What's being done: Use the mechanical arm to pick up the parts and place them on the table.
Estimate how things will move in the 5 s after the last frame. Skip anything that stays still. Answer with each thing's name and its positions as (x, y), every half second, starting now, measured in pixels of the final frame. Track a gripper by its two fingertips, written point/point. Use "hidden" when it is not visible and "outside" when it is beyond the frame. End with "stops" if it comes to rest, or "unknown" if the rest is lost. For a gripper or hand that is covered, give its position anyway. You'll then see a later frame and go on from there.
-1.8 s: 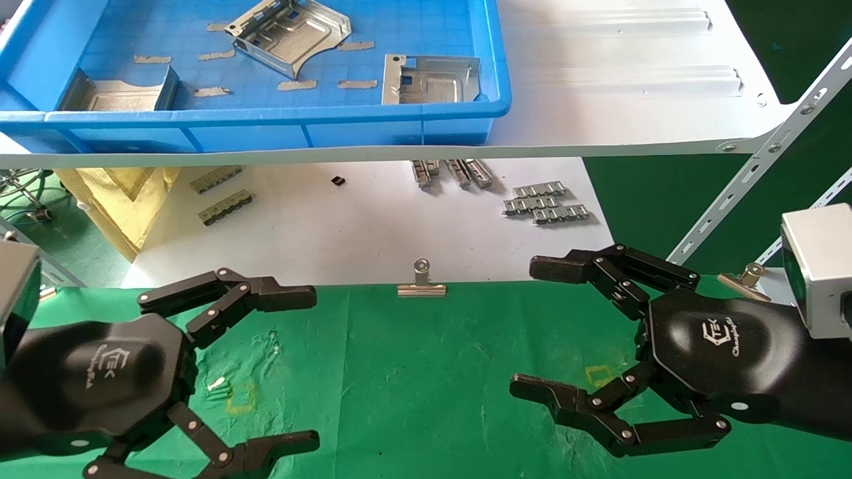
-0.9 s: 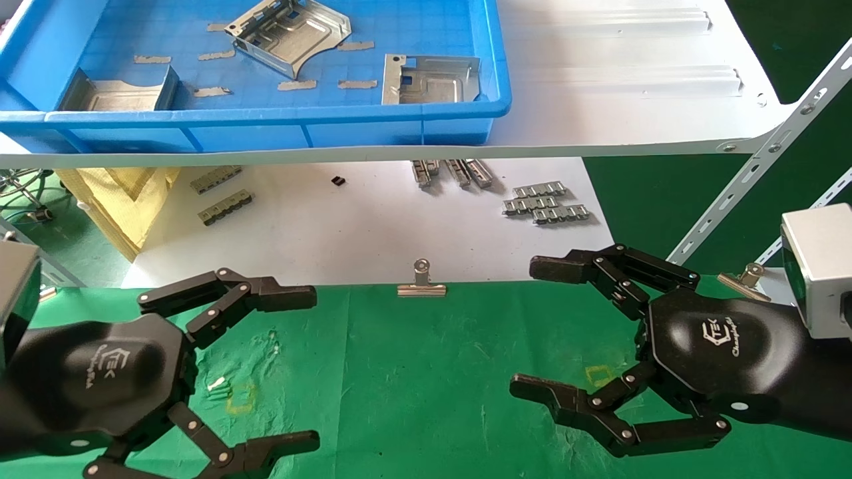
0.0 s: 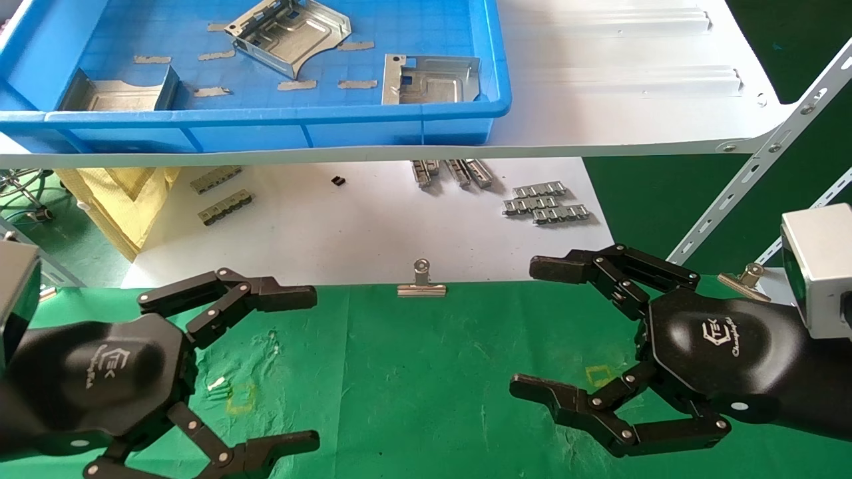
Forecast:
silver sheet-metal bracket: (290, 33) (290, 33) (290, 33) (290, 33) (290, 33) (290, 33) (290, 33) (289, 32) (285, 22) (300, 19) (330, 96)
robot's left gripper: (332, 428)/(328, 309) (332, 428)/(328, 309) (332, 428)/(328, 309) (332, 428)/(328, 309) (337, 226)/(311, 147) (321, 35)/outside (298, 12)/outside (292, 12)/outside (280, 6)/outside outside (344, 10)/(339, 0)
robot's right gripper: (586, 362)/(588, 268) (586, 362)/(588, 269) (580, 353)/(582, 273) (568, 332)/(571, 287) (565, 314)/(566, 301) (565, 310)/(565, 305) (565, 310)/(565, 305) (565, 310)/(565, 305) (565, 310)/(565, 305) (565, 310)/(565, 305) (565, 319)/(567, 297)

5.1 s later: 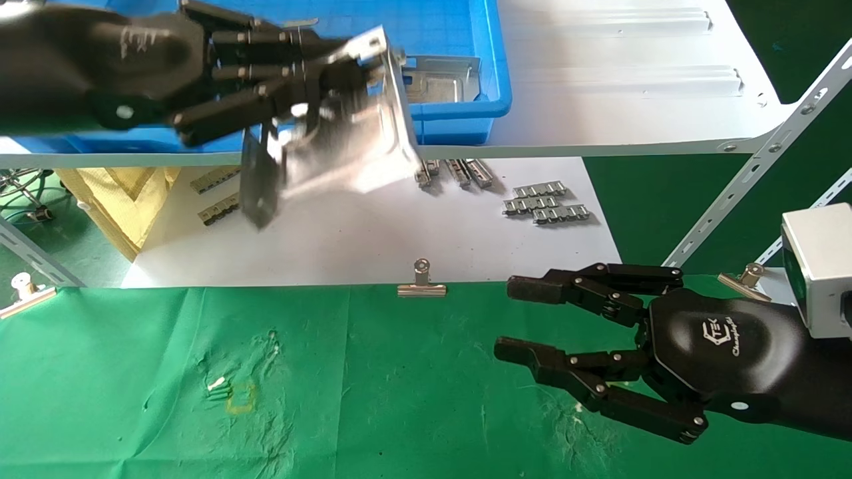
silver sheet-metal bracket: (330, 126) (261, 229) (226, 375) (220, 428) (235, 414) stops
robot's left gripper: (337, 33)/(333, 22) (300, 187)/(298, 174) (272, 331)/(273, 320) (264, 385)/(266, 375) (276, 348)/(276, 330) (280, 303)/(268, 264) (285, 314)/(268, 257) (302, 326)/(286, 258) (315, 346)/(303, 266) (326, 385)/(318, 285) (333, 436)/(329, 313)
robot's right gripper: (566, 323)/(568, 293) (575, 346)/(578, 277) (584, 360)/(587, 270) stops

